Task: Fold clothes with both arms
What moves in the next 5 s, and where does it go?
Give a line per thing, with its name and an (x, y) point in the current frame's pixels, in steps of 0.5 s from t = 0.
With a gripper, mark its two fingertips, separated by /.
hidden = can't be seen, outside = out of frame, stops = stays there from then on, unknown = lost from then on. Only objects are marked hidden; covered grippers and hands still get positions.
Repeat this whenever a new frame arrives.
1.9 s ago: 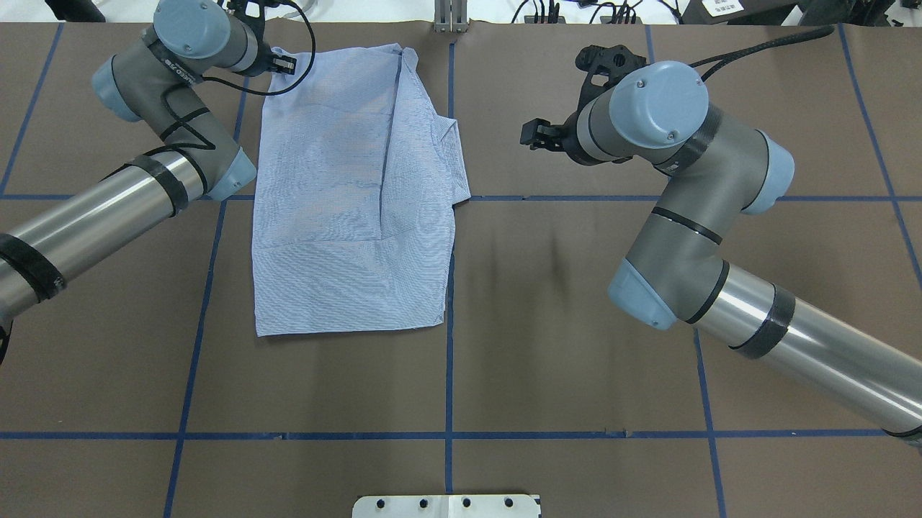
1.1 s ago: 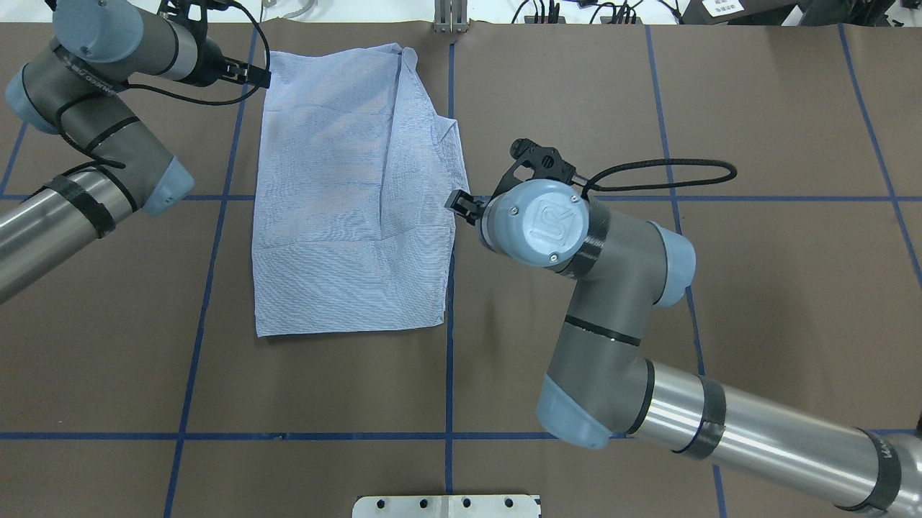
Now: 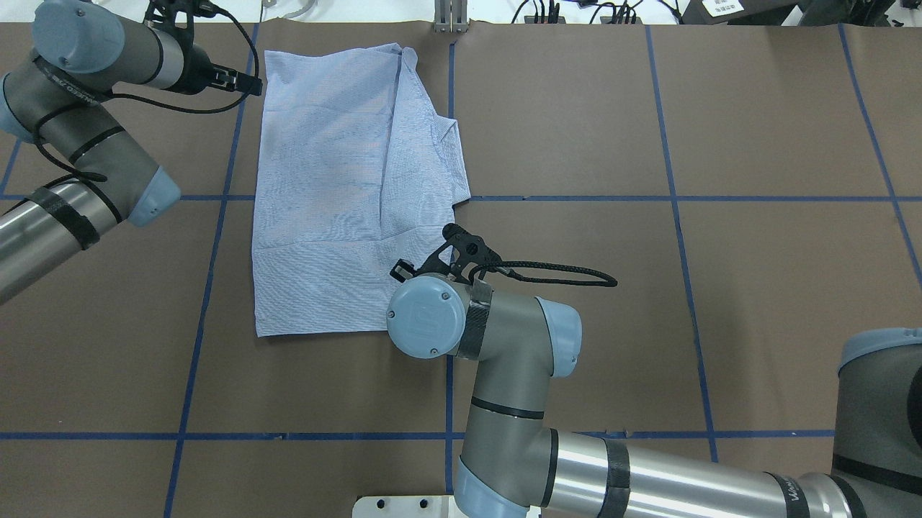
light blue striped shirt: (354, 194) (354, 194) (354, 194) (354, 194) (363, 199) (372, 205) (381, 211) (388, 217) stops
robot's left gripper: (215, 77)/(261, 89) (215, 77)/(260, 89) (215, 77)/(260, 89) (215, 77)/(260, 89) (215, 77)/(261, 89) (221, 77)/(266, 89) (253, 141)/(297, 140) (281, 297)/(325, 289) (308, 377)/(352, 359) (333, 386)/(366, 368) (339, 386)/(370, 370)
robot's right gripper: (421, 279)/(453, 302) (424, 285)/(455, 307) (425, 290)/(453, 310) (425, 296)/(449, 312) (428, 303)/(441, 311) (439, 293)/(440, 294) (485, 294)/(486, 295) (499, 296)/(501, 297) stops

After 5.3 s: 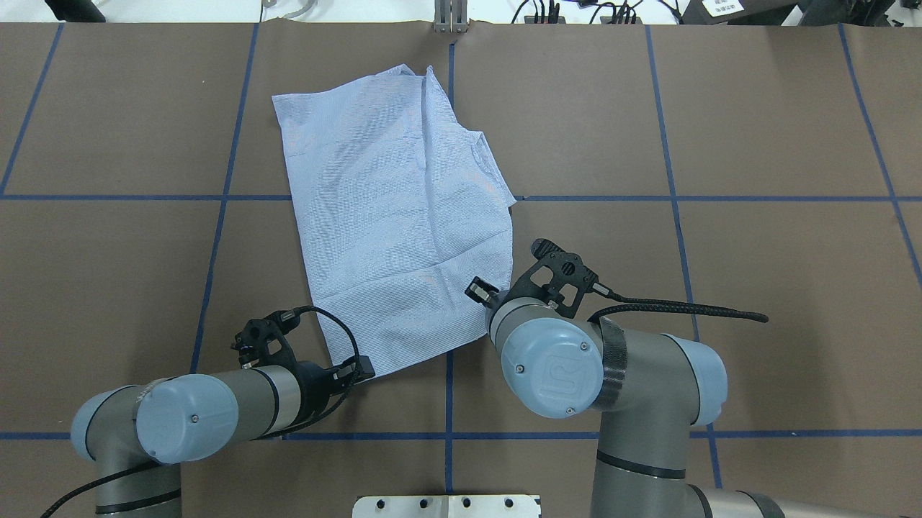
light blue striped shirt: (393, 222) (393, 222) (396, 225) (409, 258) (418, 301) (414, 290) (411, 279) (408, 268) (407, 262) stops
robot's left gripper: (344, 384)/(373, 369) (350, 376)/(365, 368) (358, 370)/(358, 369) (358, 372)/(359, 371) (328, 400)/(329, 399) (342, 304)/(343, 304) (316, 233)/(317, 233) (309, 211)/(310, 210) (304, 211)/(305, 211) (307, 209)/(309, 209) (272, 190)/(319, 190)
robot's right gripper: (499, 300)/(500, 301) (498, 301)/(500, 302) (499, 301)/(500, 302) (509, 332)/(510, 333) (543, 353)/(544, 354) (523, 287)/(525, 288) (482, 206)/(483, 207) (448, 168)/(449, 169) (455, 174)/(456, 175) (452, 177)/(455, 179) (454, 155)/(499, 167)

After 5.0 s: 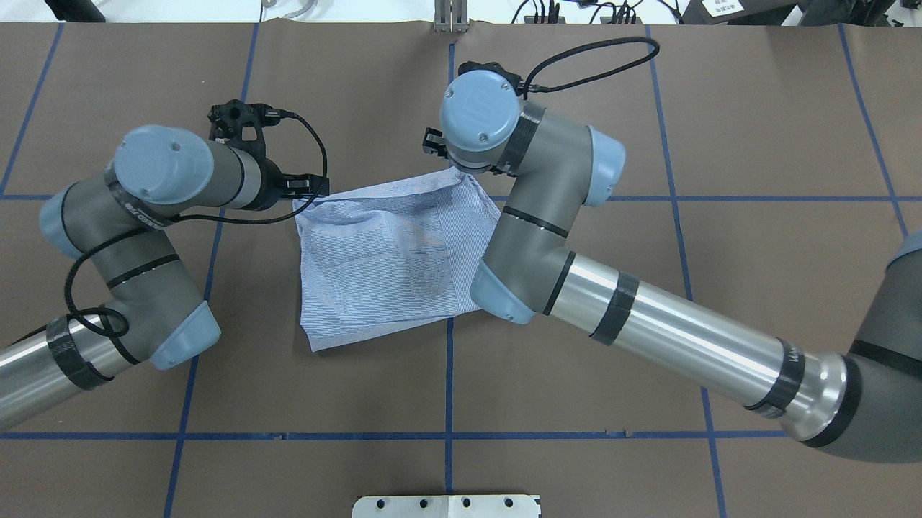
robot's left gripper: (274, 191)/(320, 191) (182, 161)/(236, 175) (82, 133)/(137, 159) outside outside outside outside outside stops
robot's right gripper: (452, 156)/(496, 168) (650, 141)/(708, 137) outside outside outside stops

